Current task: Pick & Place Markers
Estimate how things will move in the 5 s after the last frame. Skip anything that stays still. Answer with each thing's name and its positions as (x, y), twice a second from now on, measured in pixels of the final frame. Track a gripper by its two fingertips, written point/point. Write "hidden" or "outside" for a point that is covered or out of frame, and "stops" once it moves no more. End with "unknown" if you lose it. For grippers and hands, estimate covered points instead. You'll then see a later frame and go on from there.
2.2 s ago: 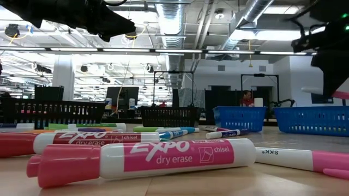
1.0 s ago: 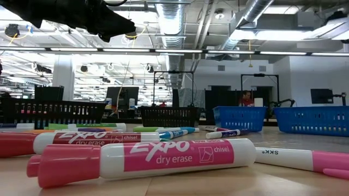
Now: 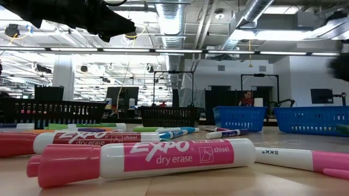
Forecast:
dark green marker: (345, 129) (294, 111) (242, 94) hidden hidden hidden hidden hidden hidden hidden hidden
purple slim Expo marker: (228, 133) (228, 133) (228, 133) (228, 133) (228, 133) (228, 133) (228, 133) (228, 133) (236, 133) (216, 115) (178, 83)
blue plastic basket: (240, 119) (234, 119) (229, 119) (227, 119) (230, 119) (234, 119) (237, 119) stops
robot's right gripper: outside (252, 92)/(256, 94) (227, 99)/(230, 100) (222, 103)/(226, 104) (220, 117)/(224, 118) (221, 113)/(227, 117) (220, 75)/(222, 81) (225, 110)/(221, 112) (223, 144)/(219, 141) (191, 110)/(191, 110) (163, 75)/(164, 75)

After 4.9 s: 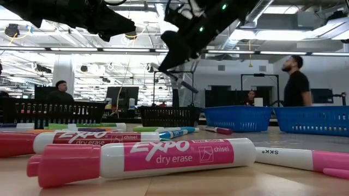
purple slim Expo marker: (179, 81) (170, 90) hidden hidden hidden hidden hidden hidden hidden hidden hidden
magenta-capped slim marker: (216, 130) (216, 130) (216, 130) (216, 130) (216, 130) (216, 130) (216, 130) (216, 130) (200, 105) hidden hidden
black plastic basket: (170, 117) (170, 117) (170, 117) (170, 117) (170, 117) (170, 117) (170, 117) (170, 117) (160, 117) (159, 117) (163, 117)
robot's left gripper: (135, 28)/(134, 25) (135, 28)/(134, 25) (135, 28)/(134, 25) (135, 28)/(134, 25) (135, 29)/(134, 26) (135, 29)/(134, 26) (135, 29)/(134, 26) (129, 25)/(125, 21) (127, 17)/(122, 9) (130, 23)/(127, 15) (115, 44)/(112, 36)
robot's right gripper: (161, 71)/(161, 71) (164, 82)/(165, 82) (169, 91)/(170, 91) (168, 92)/(172, 93) (186, 91)/(191, 94) (205, 128)/(212, 128) (209, 121)/(217, 121) (213, 133)/(218, 133) (200, 115)/(201, 115) (162, 84)/(164, 83) (166, 116)/(169, 116)

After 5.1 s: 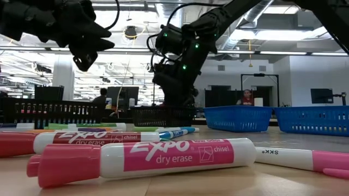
dark blue marker: (8, 127) (8, 127) (8, 127) (8, 127) (11, 123) (14, 118) (52, 93) (98, 64) (144, 34) (151, 24) (148, 19)
lime green Expo chisel marker: (86, 128) (86, 128) (86, 128) (86, 128) (89, 128) (94, 127) (96, 127) (98, 127) stops
light green slim marker: (166, 130) (166, 130) (166, 130) (166, 130) (167, 130) (167, 130) (171, 130) (176, 130) (182, 130) stops
robot's left gripper: (113, 45)/(111, 37) (99, 15)/(93, 3) (22, 30)/(11, 12) outside outside outside (82, 70)/(80, 67) (142, 52)/(142, 52) (151, 45)/(152, 45) (150, 39)/(151, 38) (148, 34)/(149, 33)
robot's right gripper: (164, 115)/(167, 115) (171, 92)/(175, 93) (168, 27)/(169, 31) (188, 38)/(186, 44) (178, 37)/(177, 43) (174, 47)/(173, 52) (169, 19)/(167, 26) (171, 31)/(169, 37) (152, 23)/(152, 29) (154, 28)/(154, 34) (150, 22)/(151, 28)

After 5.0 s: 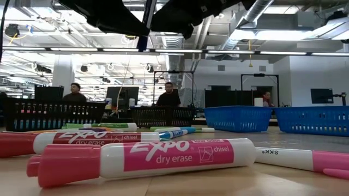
dark blue marker: (148, 19) (143, 18) (150, 23) (152, 37) (244, 74) (293, 93) (290, 92) hidden hidden hidden hidden
robot's left gripper: (148, 34)/(149, 33) (143, 33)/(144, 32) (149, 39)/(150, 38) (150, 40)/(152, 38) (149, 40)/(152, 38) (150, 37)/(154, 35) (151, 36)/(155, 33) (153, 38)/(157, 35) (154, 37)/(158, 34) (153, 34)/(156, 33) (114, 7)/outside
robot's right gripper: (150, 22)/(151, 28) (154, 28)/(154, 34) (145, 10)/(146, 17) (146, 25)/(147, 28) (233, 73)/(235, 72) (280, 91)/(283, 90) (285, 95)/(287, 93) (225, 82)/(228, 82) (223, 95)/(227, 93) (216, 81)/(220, 80) (224, 51)/(227, 52)

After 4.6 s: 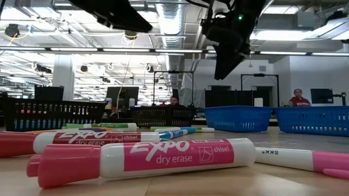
red Expo chisel marker: (72, 143) (72, 143) (72, 143) (72, 143) (72, 143) (72, 143) (72, 143) (85, 127) (119, 86) (152, 46) (166, 31)
robot's left gripper: (150, 30)/(152, 29) (107, 7)/outside (100, 28)/(98, 22) (99, 28)/(95, 19) (106, 57)/(98, 48) (125, 37)/(116, 22) (79, 76)/(47, 56) (65, 152)/(31, 156) (84, 126)/(76, 127) (142, 38)/(140, 36) (155, 42)/(155, 40)
robot's right gripper: (217, 80)/(220, 79) (226, 46)/(227, 49) (221, 38)/(218, 44) (209, 27)/(207, 35) (209, 28)/(207, 35) (208, 26)/(206, 34) (207, 24)/(205, 32) (207, 24)/(205, 32) (207, 23)/(205, 32) (208, 25)/(206, 35) (184, 27)/(183, 36)

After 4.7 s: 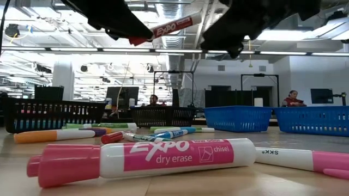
red Expo chisel marker: (165, 29) (166, 32) (167, 35) (178, 45) (202, 67) (227, 89) hidden hidden hidden hidden hidden
robot's left gripper: (152, 38)/(151, 36) (155, 42)/(155, 41) (156, 41)/(156, 39) (156, 42)/(157, 40) (156, 41)/(158, 38) (157, 40)/(159, 37) (158, 39)/(159, 35) (158, 38)/(160, 35) (159, 37)/(161, 33) stops
robot's right gripper: (202, 38)/(200, 47) (182, 24)/(181, 34) (181, 27)/(181, 31) (183, 49)/(184, 52) (220, 48)/(222, 50) (236, 81)/(239, 82) (231, 96)/(239, 96) (216, 79)/(225, 86) (216, 79)/(225, 86) (217, 78)/(226, 85) (219, 75)/(228, 84)

